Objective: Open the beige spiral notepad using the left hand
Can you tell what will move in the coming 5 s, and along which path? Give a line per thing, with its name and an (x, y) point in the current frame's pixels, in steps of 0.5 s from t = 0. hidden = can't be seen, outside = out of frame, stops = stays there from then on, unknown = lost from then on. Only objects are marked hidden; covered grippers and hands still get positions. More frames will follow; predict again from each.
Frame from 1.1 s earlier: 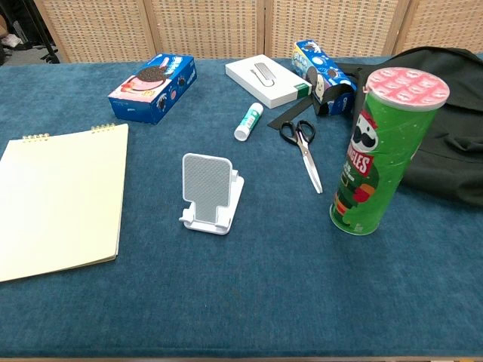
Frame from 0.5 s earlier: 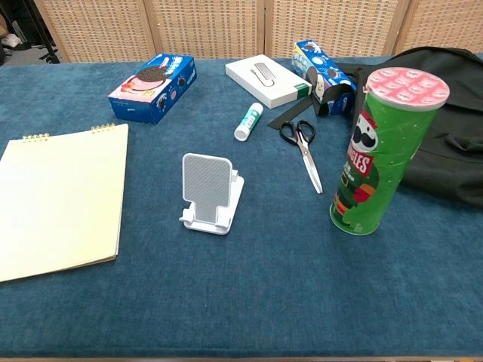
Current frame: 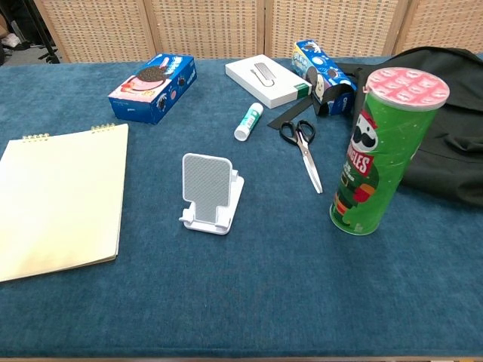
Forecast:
beige spiral notepad: (53, 198) (53, 198) (53, 198) (54, 195) (58, 192) (59, 192) (59, 193) (49, 205) (35, 234) (24, 261) (19, 274)

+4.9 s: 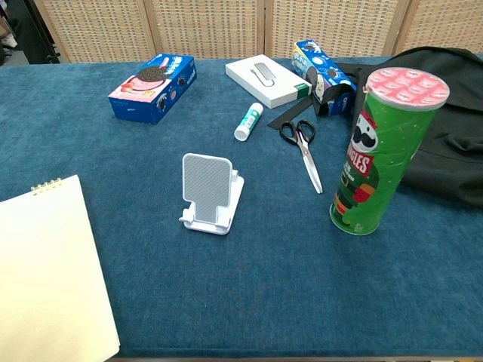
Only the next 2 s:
beige spiral notepad: (18, 278) (22, 262) (25, 237) (21, 193) (22, 186)

